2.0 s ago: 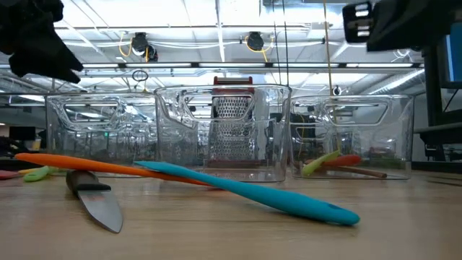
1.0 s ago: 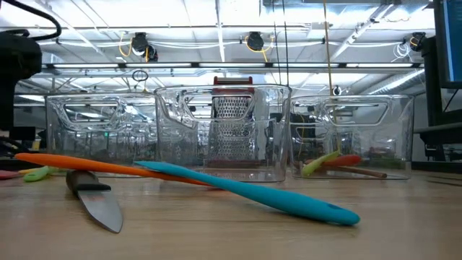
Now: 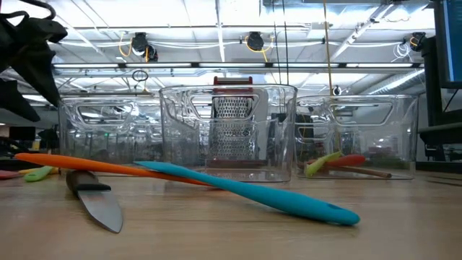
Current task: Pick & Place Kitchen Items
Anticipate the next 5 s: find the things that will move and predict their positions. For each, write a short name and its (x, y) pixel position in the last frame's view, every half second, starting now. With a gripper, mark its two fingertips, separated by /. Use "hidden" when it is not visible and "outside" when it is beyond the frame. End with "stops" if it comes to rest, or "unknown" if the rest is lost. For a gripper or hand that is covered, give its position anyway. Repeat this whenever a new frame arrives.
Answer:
robot's left gripper: (41, 119)/(61, 106) (47, 126)/(63, 119) (75, 120)/(84, 117) (76, 123)/(85, 122) (87, 131)/(95, 131) (88, 131)/(100, 130) (78, 149)/(102, 145) (79, 166)/(104, 163) (85, 154)/(108, 148) (66, 154)/(91, 151) (63, 170)/(89, 170)

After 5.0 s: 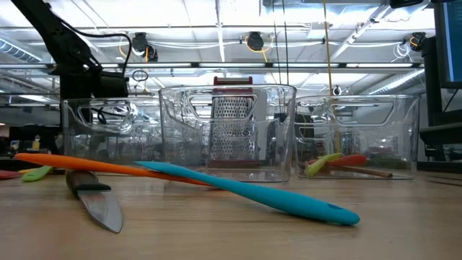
pink silicone spatula: hidden hidden hidden (83, 146) (99, 124) (125, 71) (143, 34) (159, 18) (187, 10) (211, 3) (214, 8)
robot's left gripper: (63, 170)/(89, 170) (72, 170)/(83, 170) (81, 161)/(83, 161) (93, 135)/(93, 135) (113, 110)/(113, 110) (137, 56)/(137, 56) (156, 29)/(156, 29) (180, 18)/(180, 18) (202, 15)/(202, 15) (219, 10)/(219, 10) (221, 13)/(221, 13)
robot's right gripper: outside outside outside outside outside outside outside outside outside (244, 6)/outside (241, 33)/(241, 9)

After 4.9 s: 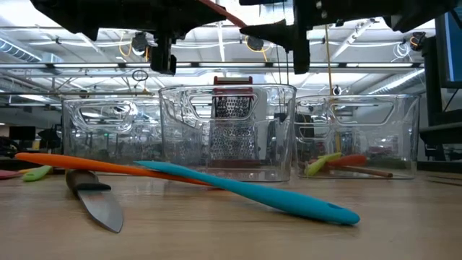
pink silicone spatula: (214, 7) (215, 13) (215, 9) (198, 14) (195, 21) (207, 41) (246, 15) (264, 12) (267, 25) (262, 42) (243, 66)
robot's left gripper: (221, 11)/(221, 11) (222, 18)/(222, 18) (224, 17)/(224, 17) (223, 26)/(223, 25) (223, 29)/(223, 26) (221, 42)/(223, 19) (207, 48)/(209, 30) (193, 63)/(197, 51) (192, 65)/(195, 55) (192, 65)/(195, 55) (187, 78)/(189, 70)
robot's right gripper: (242, 29)/(242, 5) (236, 42)/(236, 18) (213, 56)/(210, 34) (224, 53)/(224, 52) (229, 55)/(229, 54) (234, 79)/(234, 79) (251, 52)/(251, 52) (248, 42)/(248, 42) (257, 35)/(257, 35) (255, 32)/(255, 32) (234, 48)/(234, 49)

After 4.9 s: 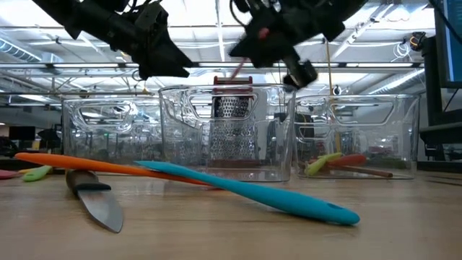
pink silicone spatula: (244, 61) (240, 90) (232, 95) (224, 113) (217, 123) (212, 123) (246, 123) (248, 132) (255, 142) stops
robot's left gripper: (189, 74)/(191, 65) (184, 85)/(186, 77) (185, 84)/(187, 75) (184, 84)/(187, 76) (182, 87)/(185, 79) stops
robot's right gripper: (235, 47)/(235, 47) (230, 64)/(230, 64) (225, 60)/(225, 61) (222, 58)/(227, 65) (219, 53)/(222, 58) (221, 60)/(221, 60) (250, 62)/(250, 62) (249, 69)/(249, 69) (246, 57)/(246, 57) outside (252, 41)/(249, 42)

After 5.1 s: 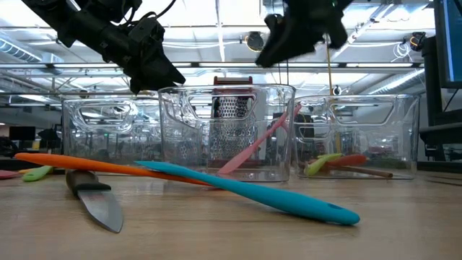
pink silicone spatula: (256, 144) (254, 145) (252, 146) (249, 140) (245, 124) (242, 108) (246, 91) (255, 73) (262, 57) (255, 44) (253, 68)
robot's left gripper: (181, 90)/(184, 81) (181, 90)/(184, 81) (180, 91)/(183, 82) (180, 91)/(183, 82) (180, 91)/(183, 82) (180, 91)/(183, 82) (180, 91)/(183, 82) (189, 73)/(190, 59) (192, 64)/(192, 49) (192, 57)/(190, 41) (191, 53)/(186, 37)
robot's right gripper: (263, 62)/(258, 61) (296, 96)/(284, 89) (297, 124)/(283, 113) (289, 122)/(282, 115) (286, 112)/(285, 111) (288, 98)/(287, 97) (284, 59)/(284, 58) (303, 75)/(302, 75) (326, 56)/(326, 57) (280, 14)/(281, 15) (274, 46)/(275, 47)

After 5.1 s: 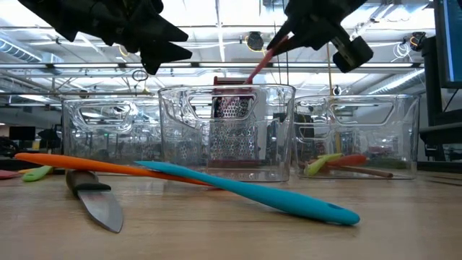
pink silicone spatula: (253, 75) (246, 82) (239, 88) (230, 122) (232, 142) (237, 159) stops
robot's left gripper: (190, 53)/(185, 38) (190, 53)/(185, 37) (190, 52)/(185, 36) (190, 52)/(185, 36) (189, 54)/(184, 38) (185, 49)/(177, 30) (164, 27)/outside (155, 17)/outside (149, 32)/(127, 6) stops
robot's right gripper: (271, 48)/(272, 49) (268, 53)/(270, 54) (251, 58)/(254, 62) (253, 67)/(259, 75) (245, 51)/(254, 66) (260, 24)/(266, 37) outside outside outside (279, 101)/(275, 117) (262, 134)/(270, 145)

